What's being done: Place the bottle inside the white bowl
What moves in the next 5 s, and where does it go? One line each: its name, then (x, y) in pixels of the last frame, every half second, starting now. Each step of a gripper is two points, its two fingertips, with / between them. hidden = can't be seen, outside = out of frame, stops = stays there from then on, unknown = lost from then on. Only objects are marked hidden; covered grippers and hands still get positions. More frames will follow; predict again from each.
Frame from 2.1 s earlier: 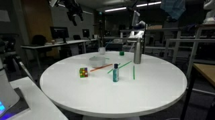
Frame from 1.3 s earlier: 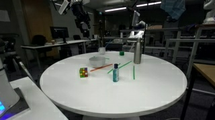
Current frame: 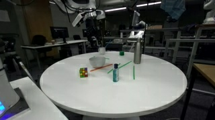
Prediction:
gripper: (99, 46)/(93, 48) (100, 47)/(93, 49) (106, 51)/(97, 53) (114, 57)/(103, 59) (117, 60)/(106, 60) (116, 64)/(105, 63) (118, 67)/(106, 65) (120, 66)/(108, 64) (124, 68)/(112, 67) (123, 72)/(112, 70) (120, 73)/(116, 72)

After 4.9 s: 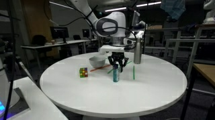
small teal bottle with dark cap: (116, 73) (115, 65) (114, 57) (110, 51) (104, 48) (101, 49) (99, 51) (97, 54) (98, 56) (98, 58) (98, 60)
gripper: (121, 73)/(115, 72) (122, 72)/(118, 71) (122, 58)/(118, 58) (113, 51)/(111, 50) (108, 46)/(105, 47) (105, 49)/(102, 49) (103, 53)/(100, 53) (100, 52)/(98, 52) (100, 55)/(98, 54) (101, 59)/(99, 58) (101, 61)/(99, 60)

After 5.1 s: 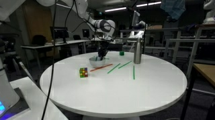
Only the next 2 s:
gripper: (101, 61)/(99, 60) (104, 59)/(99, 57) (106, 54)/(101, 53) (107, 45)/(102, 45) (103, 34)/(98, 35)

